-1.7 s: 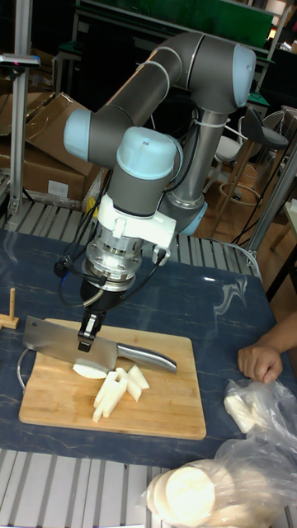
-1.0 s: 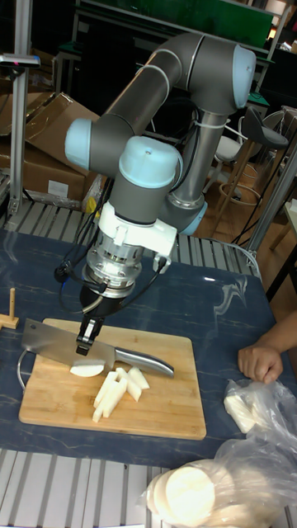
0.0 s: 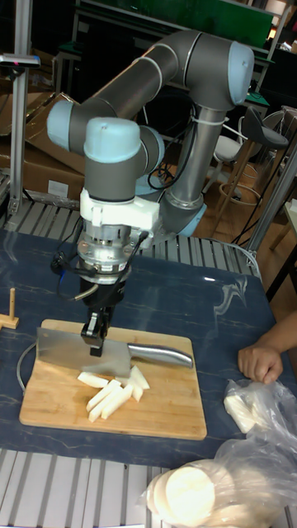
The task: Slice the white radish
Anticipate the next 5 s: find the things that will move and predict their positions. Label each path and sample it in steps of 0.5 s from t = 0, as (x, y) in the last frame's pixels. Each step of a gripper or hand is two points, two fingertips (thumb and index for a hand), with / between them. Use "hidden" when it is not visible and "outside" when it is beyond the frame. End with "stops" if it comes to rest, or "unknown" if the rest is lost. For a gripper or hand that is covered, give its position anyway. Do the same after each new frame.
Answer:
steel cleaver: (107, 354) (115, 340) (120, 331) (110, 340) (100, 348) (91, 353) (86, 343) (82, 335) (82, 330) (72, 323) (62, 315)
black two-finger gripper: (96, 356)/(97, 353) (102, 340)/(104, 337) (106, 328)/(110, 325) (102, 328)/(105, 327) (97, 329)/(101, 329) (92, 327)/(96, 328) (87, 313)/(92, 314) (84, 303)/(88, 305) (83, 299)/(87, 300) (70, 295)/(74, 295) (56, 291)/(61, 291)

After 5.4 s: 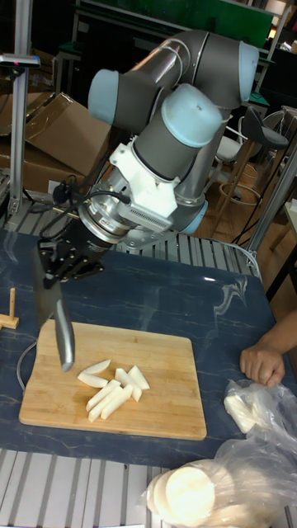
steel cleaver: (54, 309) (50, 309) (45, 311) (39, 312) hidden hidden hidden hidden hidden hidden (25, 299)
black two-finger gripper: (46, 287)/(50, 287) (45, 288)/(50, 288) (44, 288)/(49, 289) (44, 289)/(48, 290) (12, 285)/(14, 286) (0, 284)/(0, 285) (0, 285)/(1, 286) (0, 286)/(2, 288) (14, 281)/(17, 283) (27, 277)/(31, 278) (36, 274)/(40, 276)

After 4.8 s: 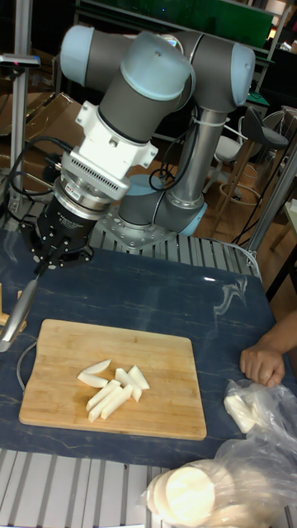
steel cleaver: (25, 299) (25, 299) (26, 298) (13, 295) (3, 291) (2, 294) (2, 299) (1, 304) (1, 308) (1, 315) (1, 322)
black two-finger gripper: (36, 274)/(40, 276) (37, 274)/(41, 276) (39, 274)/(43, 276) (25, 273)/(29, 275) (6, 280)/(11, 282) (2, 287)/(6, 289) (1, 295)/(4, 296) (0, 302)/(2, 304) (0, 310)/(0, 311) (0, 317)/(0, 318) (0, 323)/(0, 325)
human hand: (270, 386)/(263, 382) (271, 385)/(265, 381) (273, 384)/(266, 380) (261, 372)/(254, 370) (262, 372)/(255, 369) (258, 381)/(252, 378) (257, 384)/(251, 380) stops

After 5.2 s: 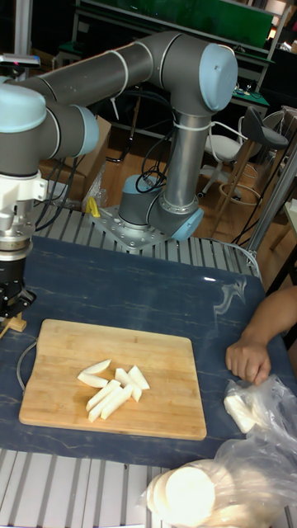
steel cleaver: (1, 325) (1, 328) (1, 332) (1, 334) (1, 336) (2, 337) (2, 332) (2, 327) (2, 327) (2, 327) (3, 332)
wooden knife rack: (8, 320) (8, 323) (7, 326) (7, 328) (8, 330) (8, 332) stops
black two-finger gripper: (0, 326)/(0, 328) (0, 327)/(1, 329) (0, 328)/(2, 330) (0, 327)/(5, 329) (0, 324)/(7, 327) (0, 320)/(9, 323) (0, 312)/(4, 314) (0, 303)/(0, 305) (0, 306)/(0, 308) (0, 312)/(0, 314) (1, 317)/(2, 319)

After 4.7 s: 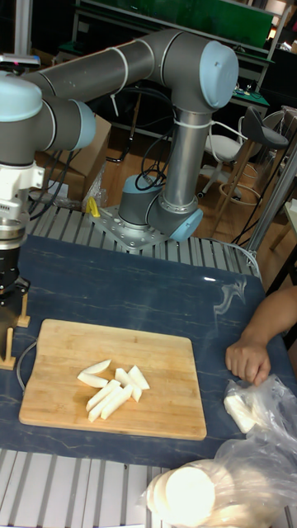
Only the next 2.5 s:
steel cleaver: (2, 328) (3, 334) (5, 341) (7, 341) (6, 335) (2, 327)
black two-finger gripper: (0, 315)/(0, 316) (1, 319)/(3, 320) (2, 323)/(7, 324) (5, 323)/(10, 324) (4, 315)/(8, 316) (0, 304)/(4, 305)

